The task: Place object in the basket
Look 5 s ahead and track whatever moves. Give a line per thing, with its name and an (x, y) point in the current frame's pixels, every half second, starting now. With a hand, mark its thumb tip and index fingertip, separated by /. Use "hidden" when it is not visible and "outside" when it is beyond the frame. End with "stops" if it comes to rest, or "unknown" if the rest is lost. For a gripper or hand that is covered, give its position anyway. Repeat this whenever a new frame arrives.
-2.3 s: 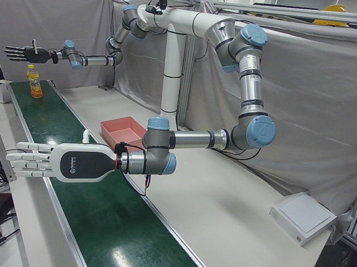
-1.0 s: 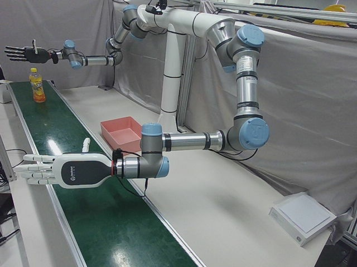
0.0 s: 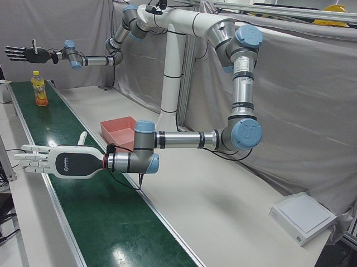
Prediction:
orange drink bottle with yellow cap: (40, 90) (41, 91) (42, 93) (43, 95) (44, 96) (45, 98) (46, 100) (48, 102) (49, 104) (50, 106) (52, 108)

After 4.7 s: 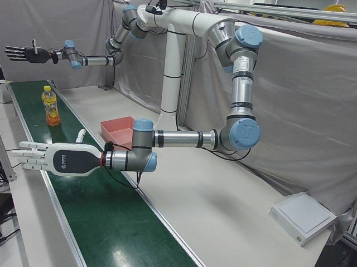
orange drink bottle with yellow cap: (51, 107) (52, 109) (54, 111) (55, 113) (56, 116) (58, 118) (60, 120) (64, 118) (71, 109) (78, 99) (89, 96)
right robot hand (white): (84, 130)/(20, 144) (83, 129)/(19, 142) (81, 124)/(21, 136) (80, 118)/(24, 128) (79, 112)/(26, 120) (78, 108)/(28, 114) (77, 107)/(32, 112) (78, 104)/(39, 108) (83, 98)/(52, 100) (88, 92)/(66, 92) (97, 91)/(80, 89)

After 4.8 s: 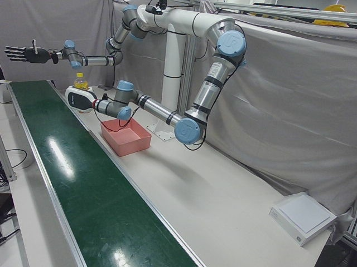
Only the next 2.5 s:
orange drink bottle with yellow cap: (82, 94) (98, 99) (110, 102) (119, 106) (123, 114) (126, 125)
right robot hand (white): (91, 89)/(73, 87) (106, 94)/(90, 92) (119, 97)/(102, 96) (132, 99)/(109, 99) (137, 99)/(109, 99) (138, 97)/(104, 96)

